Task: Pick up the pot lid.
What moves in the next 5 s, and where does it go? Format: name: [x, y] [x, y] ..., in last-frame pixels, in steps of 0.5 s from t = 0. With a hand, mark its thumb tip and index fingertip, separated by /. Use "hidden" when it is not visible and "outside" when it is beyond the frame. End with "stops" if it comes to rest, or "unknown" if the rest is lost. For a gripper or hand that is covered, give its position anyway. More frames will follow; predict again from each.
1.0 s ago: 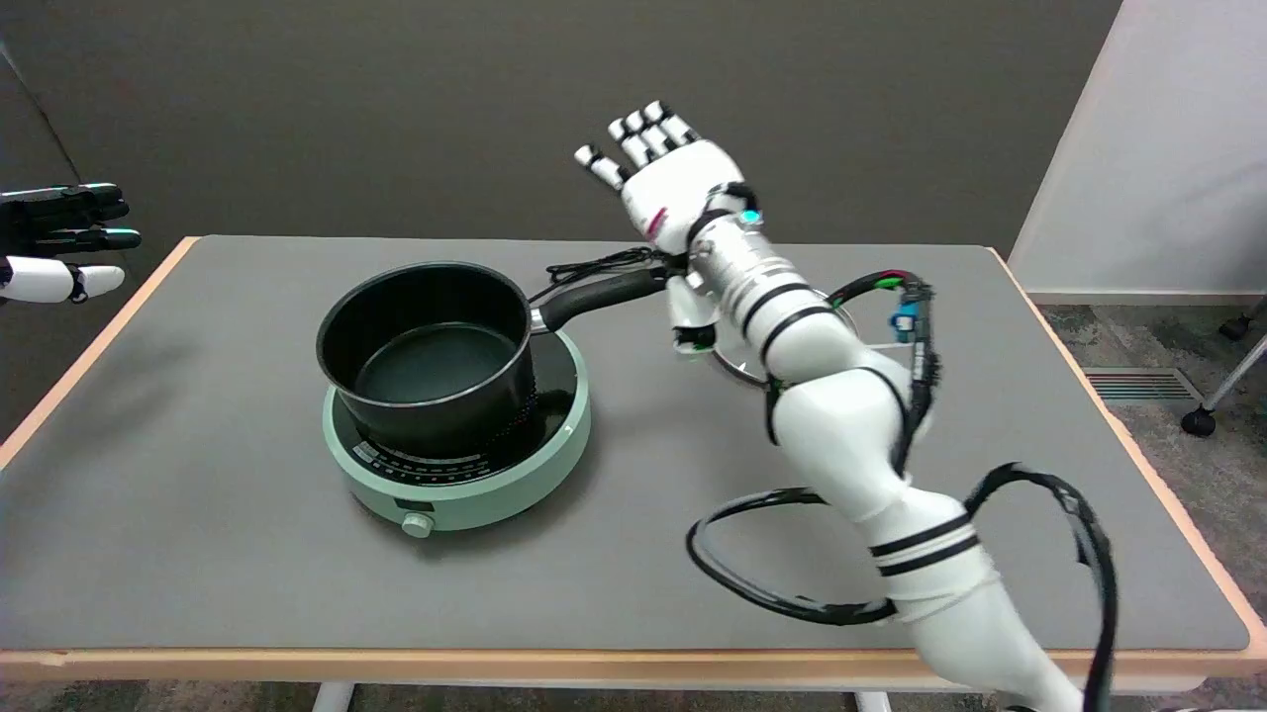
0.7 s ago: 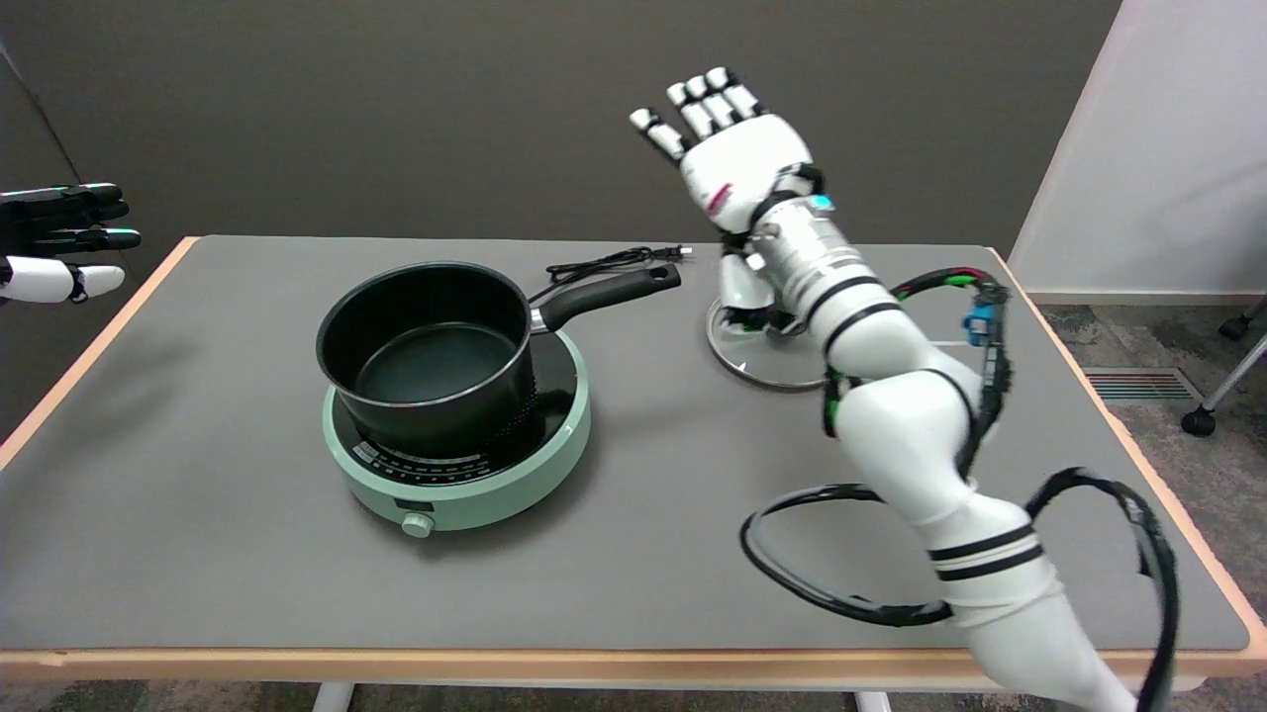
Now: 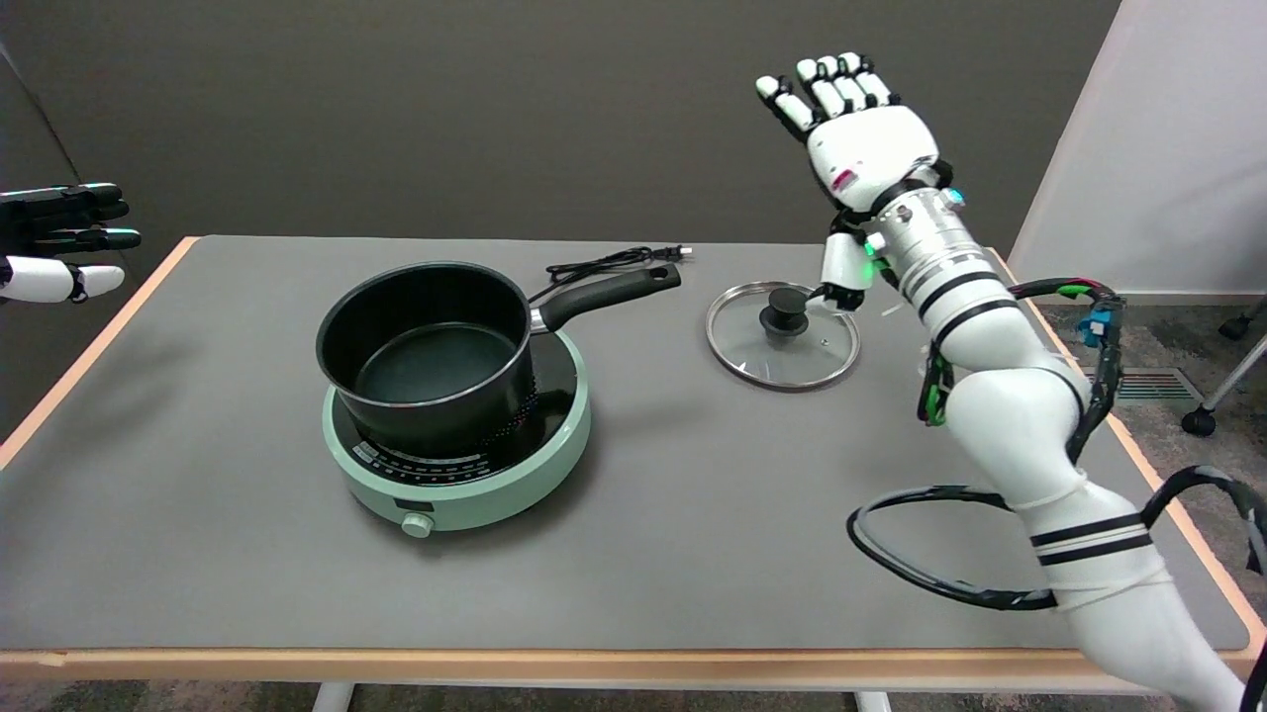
right robot hand: [833, 307]/[762, 83] [839, 282]/[807, 65] [834, 258]/[829, 39] [789, 233]/[818, 125] [806, 158]/[805, 142] [800, 175]/[797, 150] [796, 209]/[792, 177] [796, 243]/[783, 192] [794, 272]/[775, 209] [787, 292]/[770, 231] [780, 312]/[765, 252]

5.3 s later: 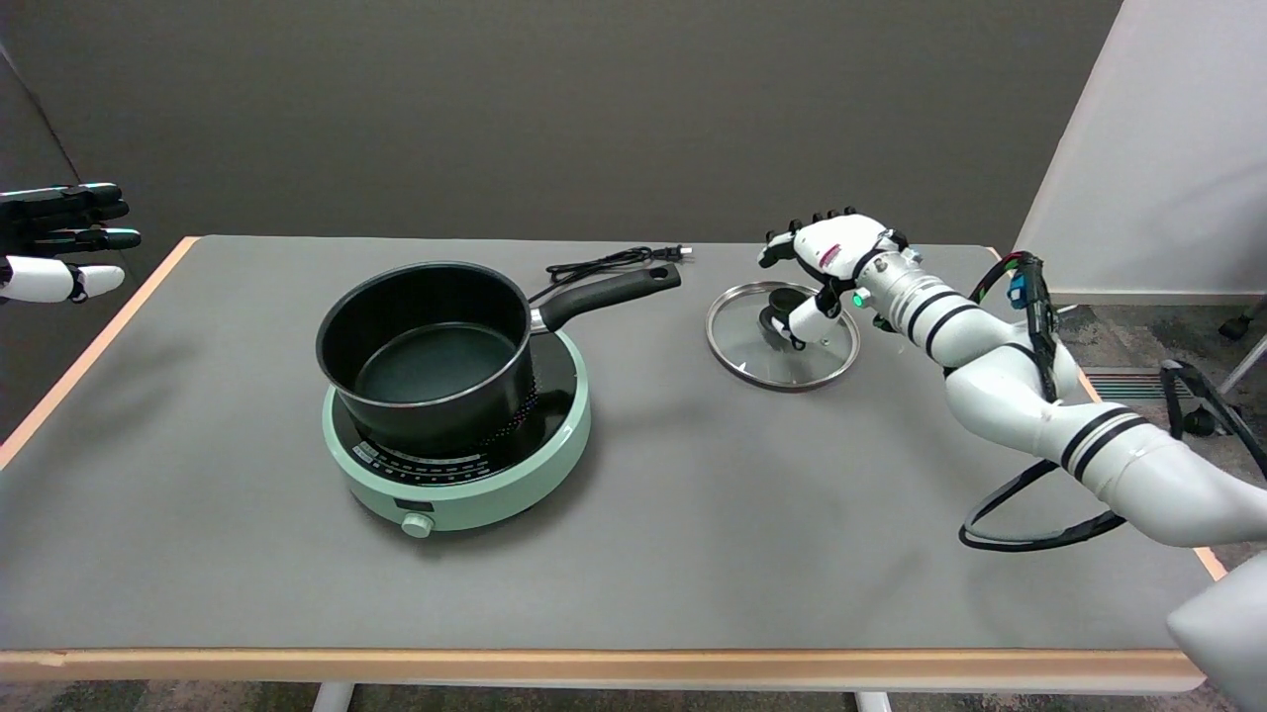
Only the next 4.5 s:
glass pot lid with black knob: [782, 334] [782, 334] [782, 334] [784, 335] [786, 336] [784, 331] [779, 326] [770, 309] [759, 280] [741, 235]
right robot hand: [776, 322]/[762, 263] [776, 326]/[766, 277] [776, 328]/[766, 291] [776, 327]/[771, 298] [776, 326]/[775, 305] [774, 325]/[774, 305] [768, 321]/[769, 301] [761, 310]/[761, 290] [758, 290]/[751, 273] [749, 252]/[734, 234]

